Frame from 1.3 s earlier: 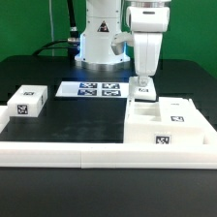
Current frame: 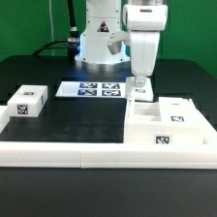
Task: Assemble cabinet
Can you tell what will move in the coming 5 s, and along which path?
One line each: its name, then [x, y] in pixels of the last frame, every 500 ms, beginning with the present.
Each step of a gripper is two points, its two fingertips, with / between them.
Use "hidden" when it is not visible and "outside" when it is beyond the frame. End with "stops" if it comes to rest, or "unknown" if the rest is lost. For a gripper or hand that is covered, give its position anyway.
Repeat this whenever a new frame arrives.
white cabinet door: [139, 89] [139, 90] [139, 90] [140, 91] [141, 92] [141, 93] [142, 94] [141, 97] [144, 102] [145, 104] [148, 110]
white cabinet body: [162, 122] [163, 122] [163, 122] [164, 122] [166, 122] stops
gripper: [139, 85]/[139, 84] [139, 85]/[139, 84] [141, 87]/[141, 86] [141, 87]/[141, 86] [143, 88]/[143, 87] [141, 89]/[141, 88] [141, 89]/[141, 88] [141, 93]/[140, 92] [143, 97]/[142, 96] [144, 99]/[143, 98] [148, 106]/[147, 104]

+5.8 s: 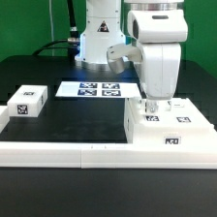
gripper: [151, 113]/[146, 103] [152, 117]/[145, 100] [147, 102]/[143, 90] [145, 99]/[145, 88] [135, 96]/[155, 87] [133, 95]/[165, 87] [136, 95]/[176, 90] [139, 95]/[182, 91] [142, 94]/[184, 91] [140, 95]/[182, 92] [139, 102]/[179, 100]

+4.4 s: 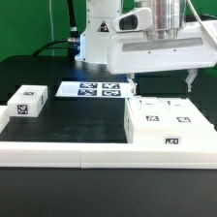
white cabinet door: [149, 114] [149, 114] [149, 114] [149, 114] [149, 114] [149, 114] [149, 114] [149, 114] [149, 113] [150, 110] [151, 105]
white cabinet body: [166, 123] [166, 123] [166, 123] [166, 123] [166, 123] [166, 123] [166, 123] [166, 123] [166, 122] [166, 120] [166, 116]
gripper: [140, 95]/[182, 92] [139, 100]/[180, 97] [134, 106]/[174, 105] [137, 113]/[177, 111] [137, 116]/[176, 114] [133, 117]/[172, 115] [132, 118]/[172, 116] [143, 117]/[163, 117] [146, 117]/[157, 117] [144, 113]/[155, 112] [145, 102]/[156, 101]

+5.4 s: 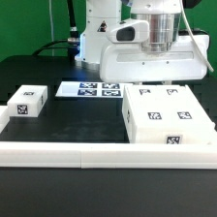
white cabinet door: [151, 105] [153, 99] [153, 97] [153, 97] [154, 96] [154, 96] [154, 97] [155, 103] [157, 110] [158, 114] [158, 114]
white cabinet body: [166, 116] [168, 109] [168, 108] [168, 106] [169, 104] [168, 103] [167, 102] [168, 103] [169, 106] stops
gripper: [146, 103]/[157, 102] [149, 83]/[160, 82] [148, 83]/[160, 83] [154, 73]/[165, 72] [153, 75]/[164, 75] [154, 68]/[165, 68] [151, 68]/[162, 67] [152, 59]/[161, 58] [153, 59]/[162, 59] [135, 61]/[179, 59] [130, 68]/[172, 66]

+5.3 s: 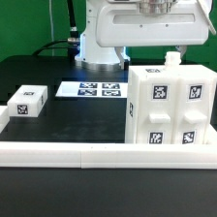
white cabinet top block: [28, 101] [28, 101] [28, 101] [28, 101] [28, 101] [28, 101] [28, 101] [28, 101] [28, 101] [28, 98] [37, 80]
gripper: [129, 69]/[170, 68] [116, 70]/[158, 69] [76, 72]/[117, 72] [57, 72]/[98, 72] [17, 81]/[57, 82] [2, 83]/[41, 84] [6, 88]/[45, 88] [7, 96]/[46, 96] [11, 98]/[42, 98] [13, 98]/[39, 99] [21, 75]/[49, 75]

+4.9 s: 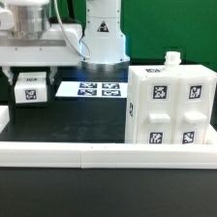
white cabinet top block: [32, 87] [60, 53] [68, 52] [98, 42] [127, 35] [147, 36] [167, 36] [176, 40] [178, 44] [178, 50] [178, 54]
gripper: [18, 82]/[45, 81] [41, 52]/[71, 52] [53, 49]/[84, 49] [73, 41]/[104, 41] [118, 24]/[154, 26] [124, 27]/[161, 30] [143, 30]/[180, 33] [155, 35]/[193, 38] [155, 41]/[193, 44] [155, 48]/[193, 50] [155, 48]/[194, 50]

